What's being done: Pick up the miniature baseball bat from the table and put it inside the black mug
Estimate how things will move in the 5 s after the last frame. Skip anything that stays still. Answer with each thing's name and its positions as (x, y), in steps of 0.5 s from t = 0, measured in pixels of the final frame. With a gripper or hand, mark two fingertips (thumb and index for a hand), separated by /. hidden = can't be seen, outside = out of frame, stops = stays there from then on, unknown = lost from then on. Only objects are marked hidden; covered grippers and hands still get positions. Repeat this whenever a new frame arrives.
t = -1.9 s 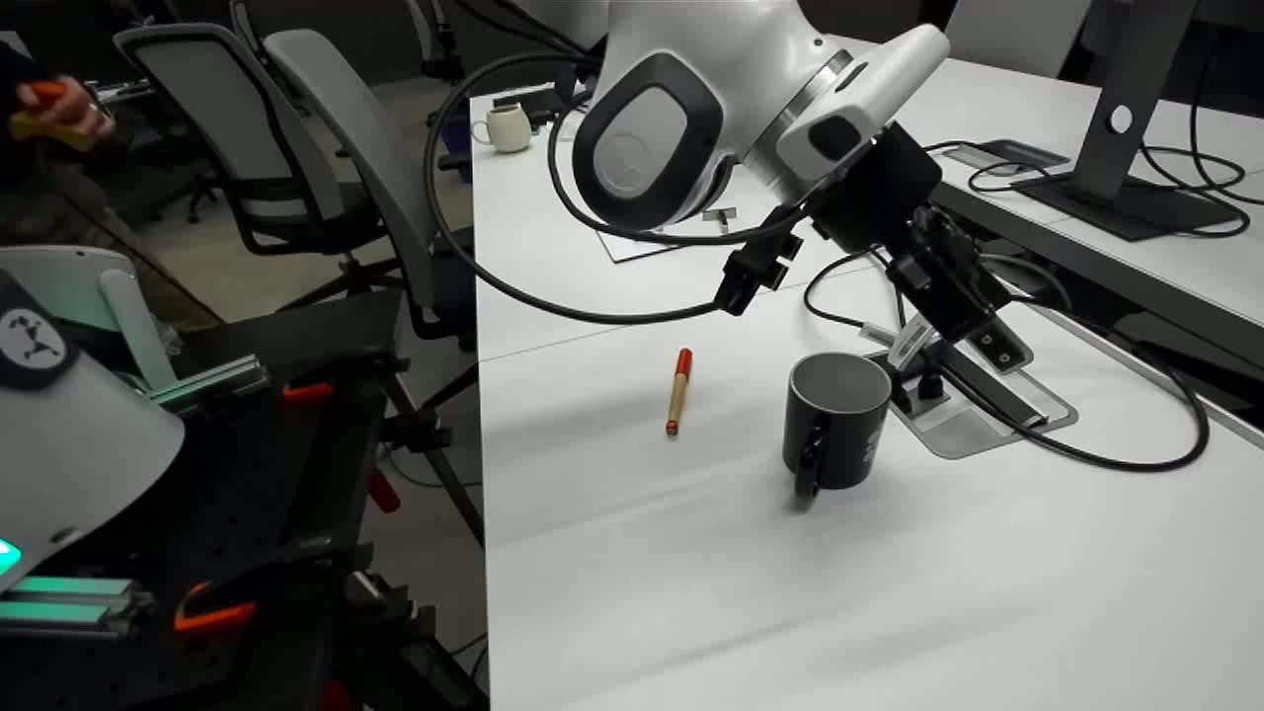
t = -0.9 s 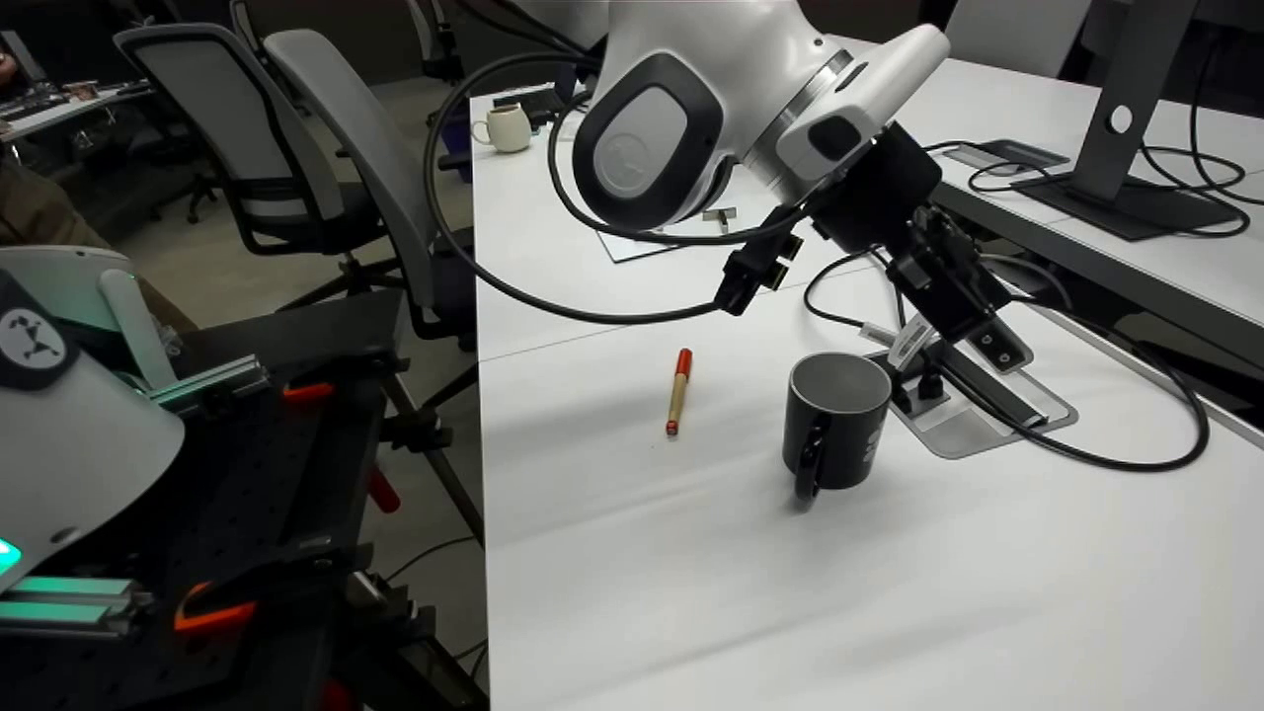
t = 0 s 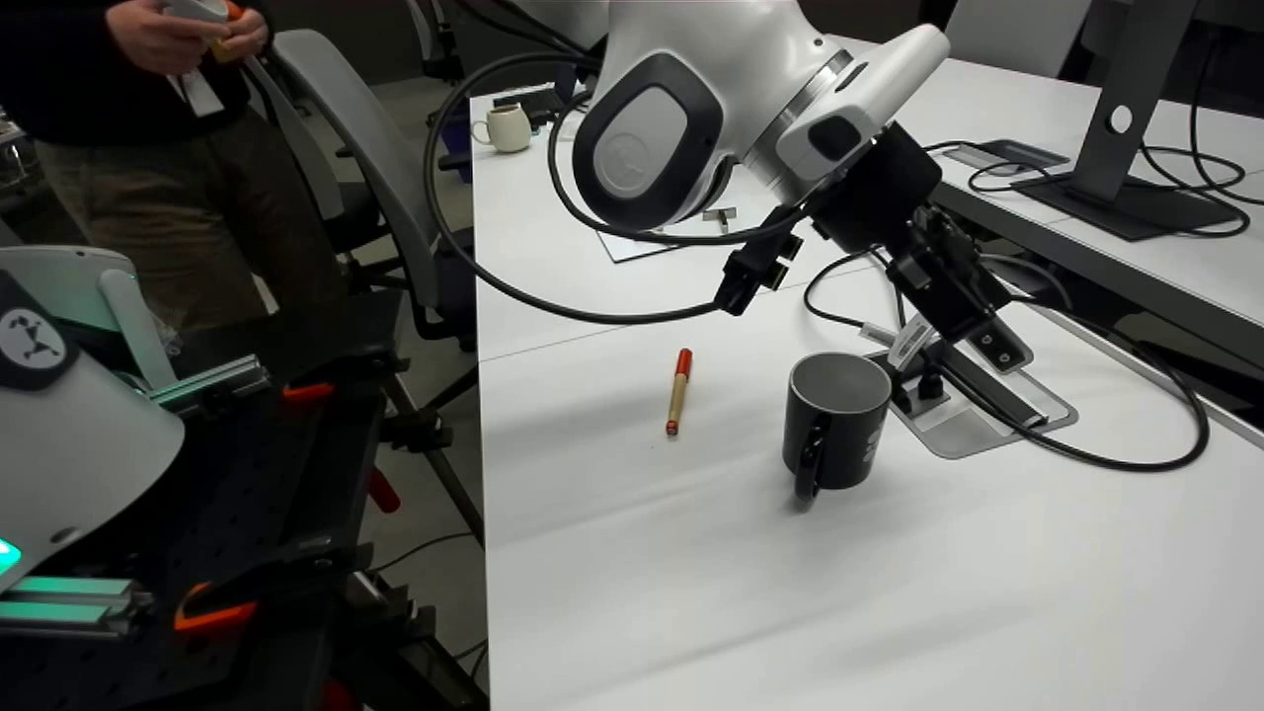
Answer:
human hand on the left: (194, 22)/(221, 32) (181, 3)/(199, 8) outside outside outside outside outside outside (77, 0)/(95, 8) (128, 2)/(151, 10) (155, 10)/(190, 25)
gripper: (1019, 360)/(1000, 305) (1018, 361)/(998, 306) (955, 333)/(940, 285) (902, 210)/(875, 188) (829, 199)/(792, 193) (816, 229)/(778, 225) (789, 216)/(734, 222) (750, 253)/(678, 260) (728, 276)/(650, 281) (701, 252)/(624, 265) (686, 257)/(612, 268)

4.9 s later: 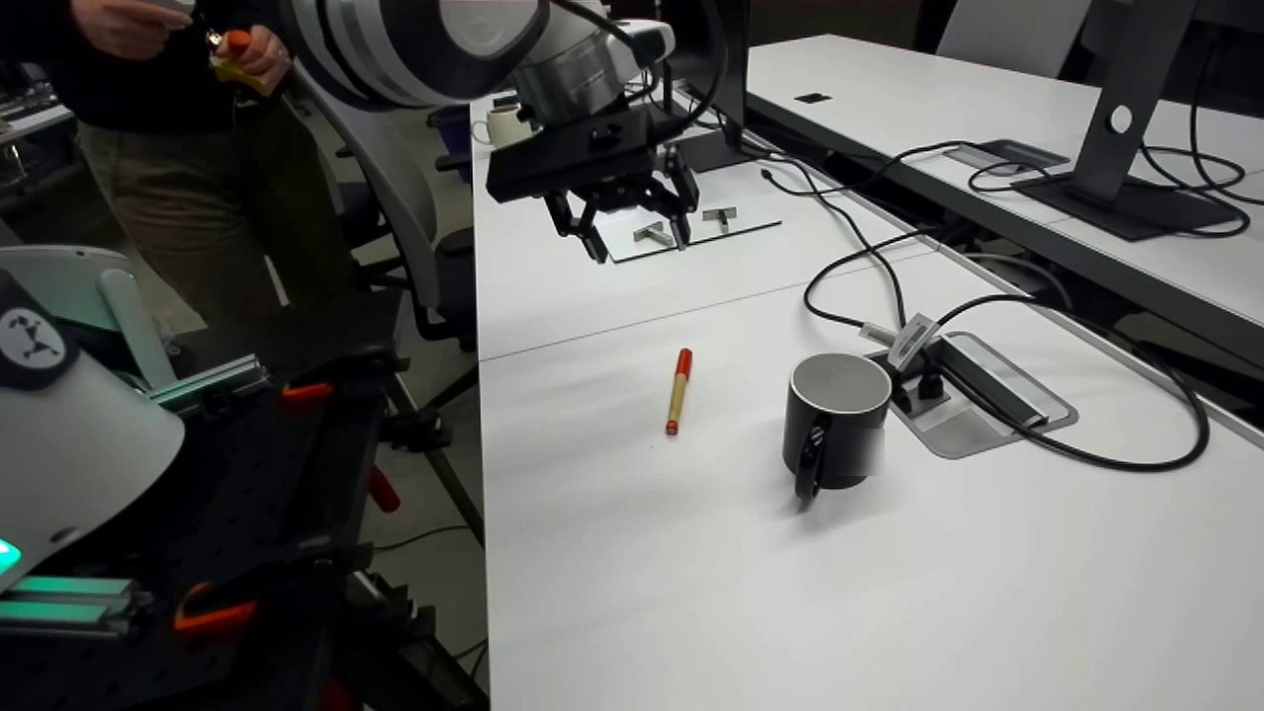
human hand on the left: (154, 6)/(188, 20) (157, 19)/(197, 39) (156, 31)/(200, 55) (152, 40)/(193, 63) (148, 45)/(186, 70) (145, 47)/(179, 74) (149, 47)/(184, 75) (158, 55)/(193, 83) stops
gripper: (681, 245)/(607, 259) (715, 288)/(639, 295) (709, 302)/(637, 304) (706, 323)/(635, 321) (712, 331)/(642, 329) (715, 350)/(645, 346) (714, 356)/(643, 352) (712, 352)/(642, 348) (713, 358)/(645, 354) (705, 367)/(656, 363) (701, 362)/(680, 360)

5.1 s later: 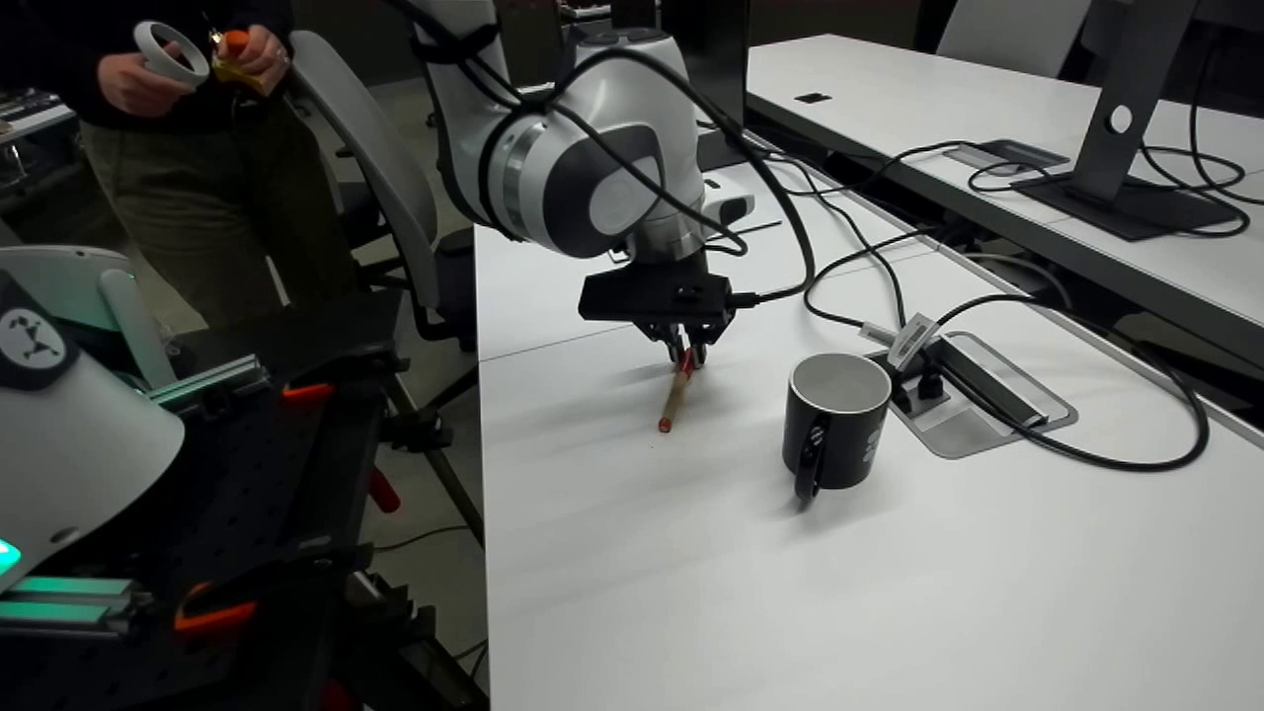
miniature wooden bat with red ends: (677, 389) (686, 374) (697, 342) (733, 291) (807, 234) (862, 203) (865, 220) (867, 223) (924, 216) (1001, 198) (1084, 171)
human hand on the left: (158, 59)/(192, 89) (135, 18)/(172, 33) (124, 1)/(149, 13) (122, 8)/(145, 39) (100, 25)/(135, 53) (84, 34)/(124, 55) (134, 6)/(158, 23) (134, 8)/(157, 24) (122, 5)/(144, 19) stops
gripper: (701, 362)/(679, 361) (707, 348)/(685, 347) (720, 312)/(698, 313) (752, 256)/(728, 258) (849, 171)/(821, 172) (920, 133)/(888, 131) (929, 154)/(897, 150) (927, 147)/(895, 142) (996, 134)/(960, 127) (1113, 115)/(1066, 110) (1201, 95)/(1145, 96)

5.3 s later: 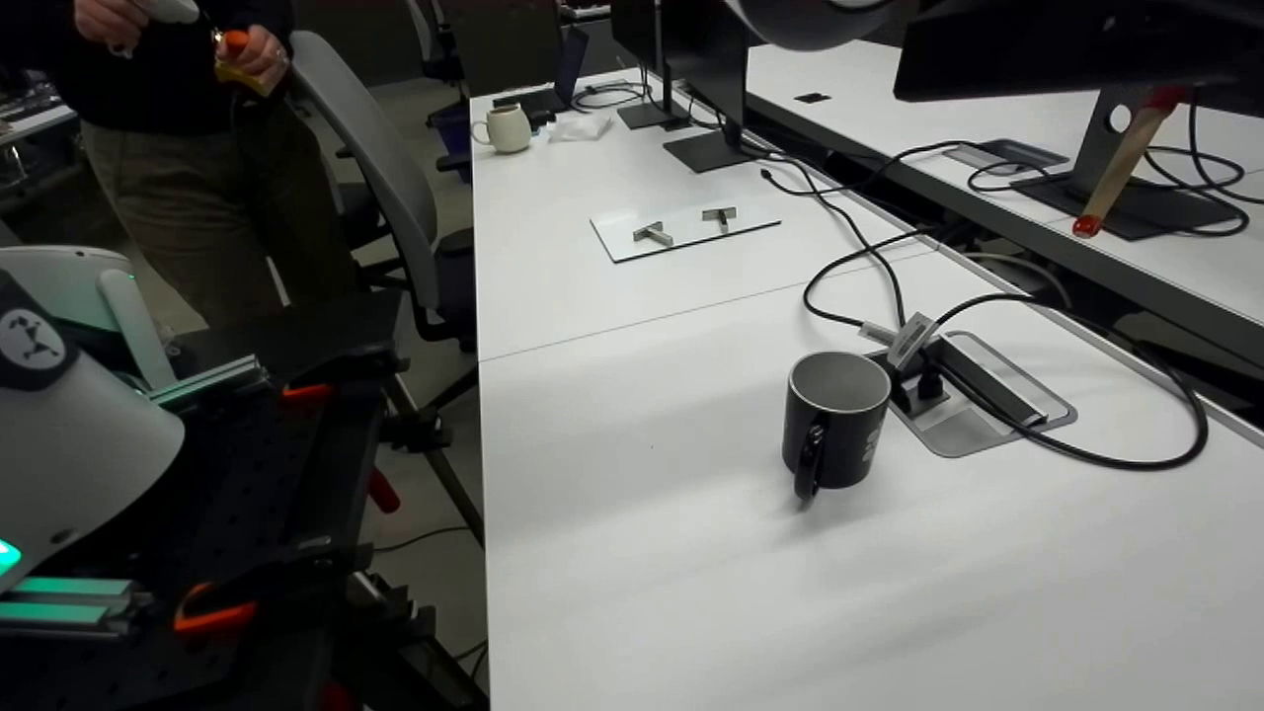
miniature wooden bat with red ends: (1128, 156) (1182, 119) (1236, 82) hidden hidden (1242, 28) (1252, 65) (1235, 77) (1160, 117) (1047, 185) (1041, 156)
human hand on the left: (122, 6)/(144, 24) (99, 9)/(123, 28) (75, 12)/(101, 32) (89, 9)/(114, 28) (128, 2)/(150, 20) (75, 2)/(98, 20) (65, 2)/(88, 16) (45, 2)/(69, 18) (26, 7)/(51, 26) (20, 15)/(44, 37) (39, 20)/(65, 33)
gripper: (1215, 70)/(1157, 75) outside/(1232, 16) outside outside outside outside outside outside (1252, 79)/(1200, 82) (1119, 133)/(1080, 130) (1139, 84)/(1103, 76)

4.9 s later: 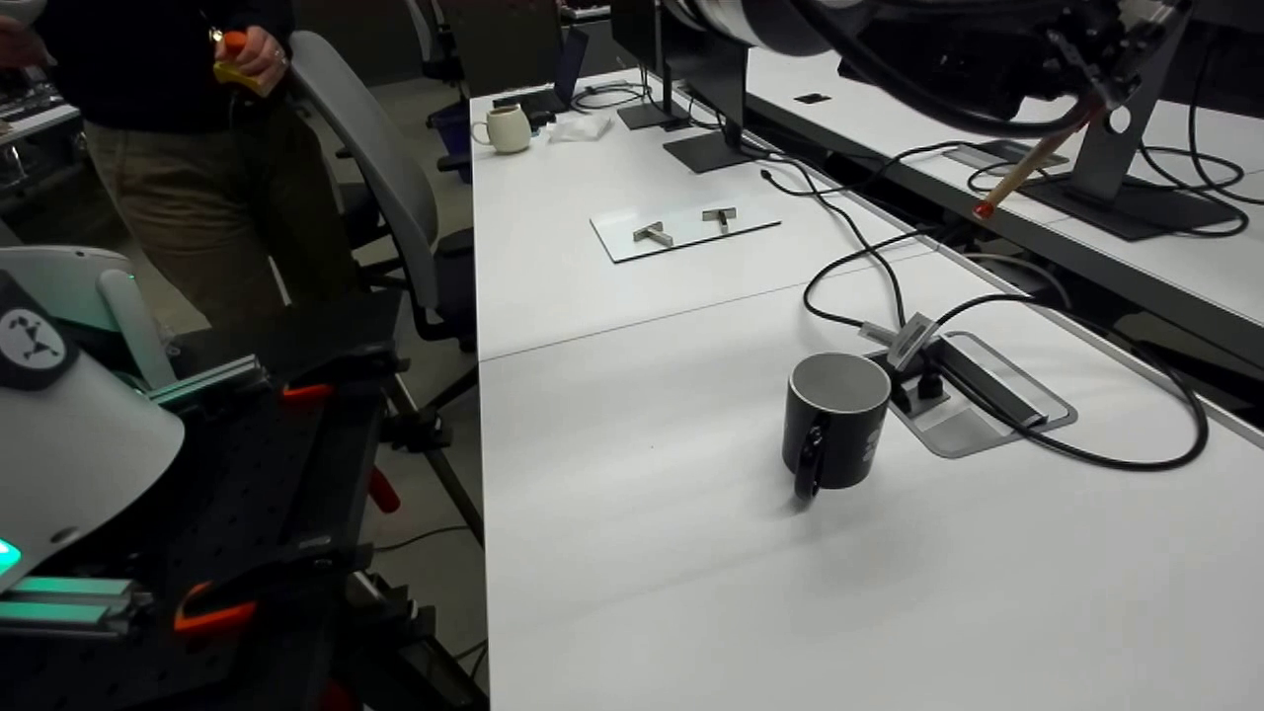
miniature wooden bat with red ends: (1039, 154) (1047, 160) (1045, 160) (1093, 151) (1142, 142) (1183, 135) (1120, 143) (1079, 154) (1077, 190) (1060, 238) (1029, 252)
human hand on the left: (16, 28)/(43, 45) (104, 0)/(126, 3) (209, 2)/(233, 12) (176, 1)/(199, 11) (142, 1)/(164, 11) (111, 0)/(132, 10) outside outside (99, 0)/(123, 8) (73, 0)/(97, 8) outside
gripper: (1128, 95)/(1091, 89) (1143, 102)/(1106, 93) (1140, 100)/(1103, 92) (1181, 66)/(1143, 56) outside/(1239, 60) outside (1199, 88)/(1161, 74) (1188, 91)/(1151, 76) (1191, 142)/(1154, 125) (1155, 197)/(1121, 179) (1096, 214)/(1068, 194)

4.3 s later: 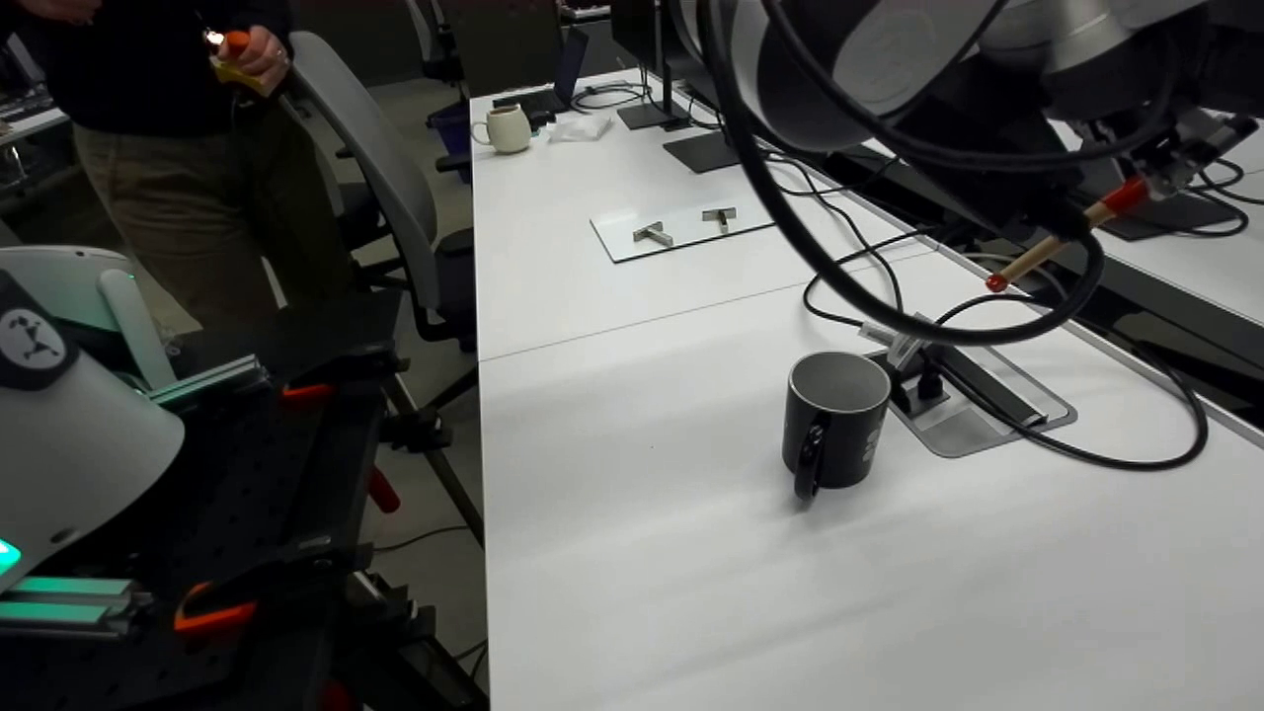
miniature wooden bat with red ends: (1070, 233) (1039, 247) (1008, 261) (990, 275) (997, 289) (997, 290) (1016, 246) (1119, 157) (1217, 71) (1221, 59) (1227, 61)
gripper: (1176, 189)/(1140, 171) (1098, 211)/(1069, 192) (1095, 214)/(1067, 195) (1079, 266)/(1052, 244) (1097, 292)/(1069, 269) (1100, 258)/(1070, 236) (1102, 225)/(1073, 203) outside/(1224, 72) outside outside outside

